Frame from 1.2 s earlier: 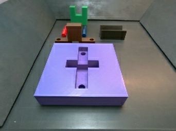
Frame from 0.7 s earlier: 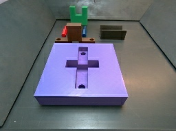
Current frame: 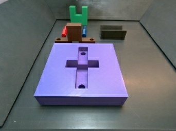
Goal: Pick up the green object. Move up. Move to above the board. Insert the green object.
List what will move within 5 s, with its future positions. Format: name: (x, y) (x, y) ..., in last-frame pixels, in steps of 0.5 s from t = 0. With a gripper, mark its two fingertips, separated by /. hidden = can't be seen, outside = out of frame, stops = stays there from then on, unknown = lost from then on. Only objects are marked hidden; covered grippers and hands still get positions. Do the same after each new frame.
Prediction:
green U-shaped block: (79, 16) (79, 16) (79, 16) (79, 16) (79, 16) (82, 14) (81, 15) (81, 14) (82, 5) hidden hidden
gripper: (92, 0)/outside (94, 4)/(80, 4) (95, 8)/(80, 8) (94, 12)/(80, 11) (94, 13)/(80, 12) (91, 11)/(85, 10) (90, 12)/(84, 12) (91, 11)/(84, 10) (91, 2)/(85, 2) outside outside

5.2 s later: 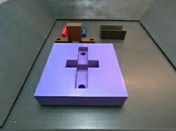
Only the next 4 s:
green U-shaped block: hidden hidden (63, 0) (73, 15) (83, 29) (84, 38) (83, 45) (82, 50) (83, 52)
gripper: outside outside outside outside (106, 20)/(91, 19) (105, 33)/(90, 33) (103, 40)/(89, 39) (101, 45)/(88, 45) (103, 48)/(89, 48)

